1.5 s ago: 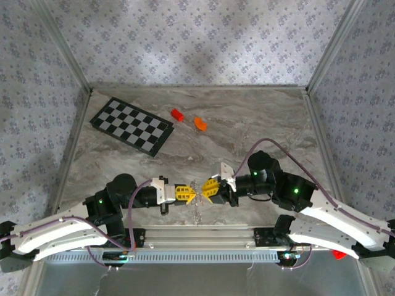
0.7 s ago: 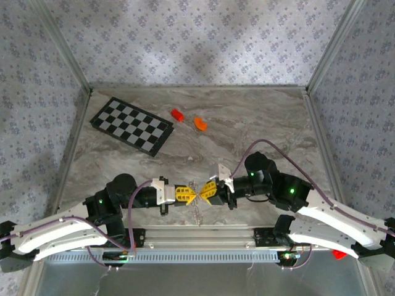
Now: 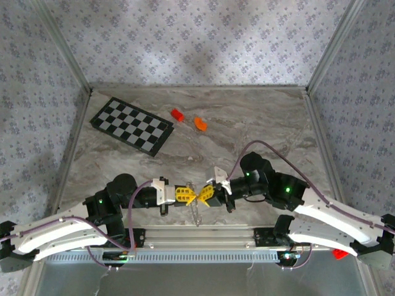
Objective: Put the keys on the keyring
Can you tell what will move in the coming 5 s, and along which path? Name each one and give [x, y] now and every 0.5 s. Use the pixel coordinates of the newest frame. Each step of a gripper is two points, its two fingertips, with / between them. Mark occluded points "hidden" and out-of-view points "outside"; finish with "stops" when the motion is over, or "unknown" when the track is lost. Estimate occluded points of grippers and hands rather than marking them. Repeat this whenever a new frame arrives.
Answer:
metal disc with keyrings: [194, 203] [196, 205] [198, 207] [196, 210] [199, 210] [198, 207] [196, 205] [196, 203] stops
robot's right gripper: [199, 199]/[199, 199] [199, 203]/[199, 203] [201, 203]/[200, 201] [200, 202]/[200, 200] [205, 210]/[204, 198] [202, 213]/[201, 201] [197, 210]/[197, 199] [195, 202]/[195, 199] [201, 197]/[201, 196] [202, 194]/[202, 193] [203, 193]/[203, 193]

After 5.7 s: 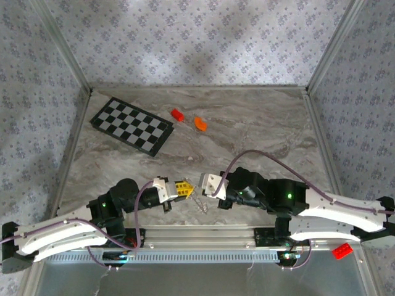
metal disc with keyrings: [196, 195] [199, 192] [205, 186] [212, 180] [218, 174] [215, 166] [208, 158] [203, 153] [201, 152] stops
robot's left gripper: [192, 187]/[192, 187] [193, 185]/[193, 185] [193, 182]/[193, 184] [190, 180]/[194, 190] [185, 180]/[190, 192] [180, 178]/[188, 195] [180, 177]/[189, 195] [179, 176]/[189, 196] [180, 175]/[190, 195] [177, 172]/[188, 192] [175, 171]/[187, 190]
robot's right gripper: [204, 186]/[204, 185] [204, 183]/[204, 182] [205, 180]/[205, 179] [211, 171]/[212, 170] [220, 166]/[221, 165] [223, 153]/[223, 153] [216, 146]/[217, 145] [211, 142]/[211, 141] [205, 138]/[206, 138] [199, 136]/[199, 136] [197, 141]/[198, 140]

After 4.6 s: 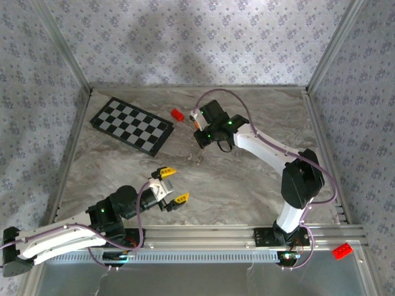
metal disc with keyrings: [199, 150] [200, 150] [199, 153] [199, 156] [200, 160] [202, 163] [203, 166] stops
robot's left gripper: [177, 172]/[188, 192] [175, 171]/[187, 190] [175, 170]/[187, 190] [175, 170]/[187, 190] [175, 171]/[187, 191] [175, 171]/[187, 191] [175, 170]/[187, 191] [174, 170]/[187, 190] [175, 170]/[188, 190] [164, 165]/[183, 182] [134, 159]/[158, 165]
robot's right gripper: [198, 137]/[198, 137] [200, 143]/[200, 143] [208, 155]/[209, 154] [211, 168]/[212, 168] [212, 177]/[212, 177] [214, 184]/[214, 184] [212, 188]/[212, 188] [212, 189]/[213, 189] [213, 193]/[216, 191] [218, 182]/[230, 177] [236, 172]/[258, 166]

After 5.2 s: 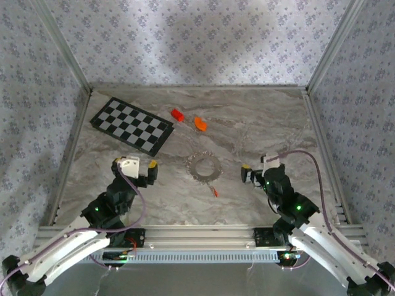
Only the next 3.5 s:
robot's left gripper: [126, 158]/[151, 161] [108, 156]/[133, 154] [102, 158]/[125, 154] [104, 154]/[126, 150] [108, 149]/[130, 145] [108, 144]/[130, 141] stops
robot's right gripper: [246, 166]/[269, 164] [261, 158]/[286, 159] [271, 162]/[295, 165] [273, 160]/[297, 164] [272, 158]/[295, 162] [269, 149]/[291, 153] [266, 145]/[288, 147] [265, 141]/[287, 143]

